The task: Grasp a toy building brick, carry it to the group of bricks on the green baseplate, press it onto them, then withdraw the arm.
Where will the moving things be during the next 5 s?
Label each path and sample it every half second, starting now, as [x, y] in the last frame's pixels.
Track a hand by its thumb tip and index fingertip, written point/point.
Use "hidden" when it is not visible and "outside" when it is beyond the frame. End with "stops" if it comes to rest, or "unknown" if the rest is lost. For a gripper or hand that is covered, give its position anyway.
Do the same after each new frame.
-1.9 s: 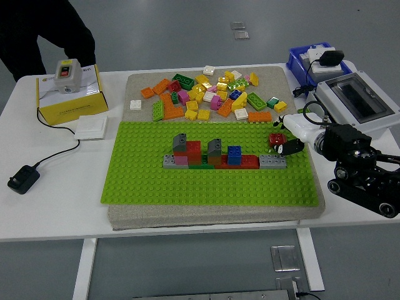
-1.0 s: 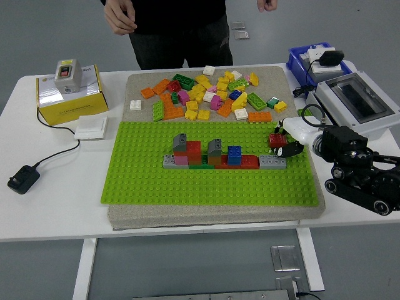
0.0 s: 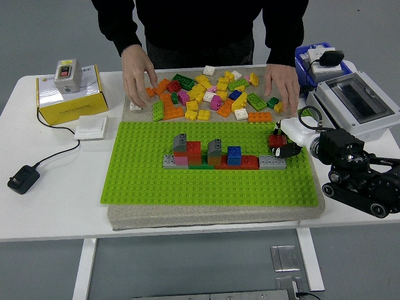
red toy brick: [277, 141] [278, 141] [279, 137] [276, 129] [254, 132] [236, 145] [236, 148] stops
white and black robot hand: [271, 149]/[274, 134] [272, 148]/[275, 134] [273, 143]/[275, 129] [270, 136]/[271, 121] [249, 137]/[249, 122] [231, 151]/[231, 135] [230, 154]/[229, 138] stops
human hand on the left: [156, 87]/[148, 99] [162, 103]/[151, 121] [164, 110]/[155, 130] stops
human hand on the right: [267, 96]/[284, 112] [268, 103]/[281, 119] [268, 106]/[277, 120] [266, 105]/[277, 118] [267, 104]/[278, 118] [266, 104]/[277, 118] [266, 103]/[277, 120] stops

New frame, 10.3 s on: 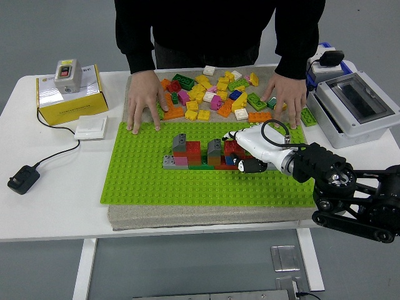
white and black robot hand: [233, 155]/[222, 139] [234, 156]/[222, 136] [233, 157]/[222, 136] [233, 156]/[223, 134] [235, 152]/[226, 128] [237, 146]/[228, 122] [236, 148]/[228, 130] [237, 148]/[231, 141] [240, 148]/[234, 142] [240, 151]/[234, 145] [241, 151]/[235, 146]

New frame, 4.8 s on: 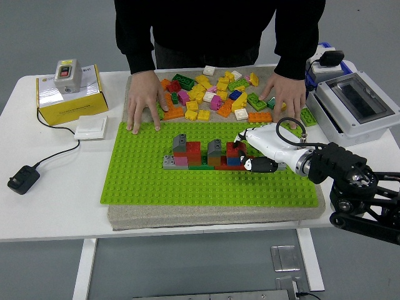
white and black robot hand: [241, 152]/[234, 146] [241, 149]/[235, 145] [240, 152]/[234, 146] [240, 152]/[234, 147] [240, 152]/[234, 146] [239, 148]/[234, 143] [243, 136]/[238, 131] [267, 109]/[260, 104] [294, 77]/[289, 70] [299, 78]/[297, 67] [299, 83]/[308, 70]
human hand on the left: [167, 111]/[157, 130] [167, 111]/[157, 130] [167, 111]/[157, 130] [167, 109]/[157, 129] [166, 104]/[155, 124] [169, 79]/[156, 96] outside outside outside outside outside
human hand on the right: [259, 99]/[276, 124] [259, 99]/[276, 124] [259, 99]/[276, 124] [260, 99]/[276, 125] [261, 98]/[276, 125] [240, 79]/[256, 97] [199, 42]/[217, 43] outside outside outside outside

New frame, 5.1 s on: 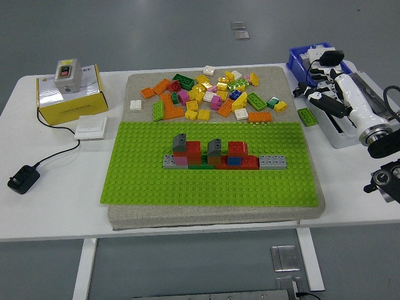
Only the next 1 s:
white and black robot hand: [299, 84]/[311, 71] [308, 94]/[316, 84] [336, 68]/[340, 62]

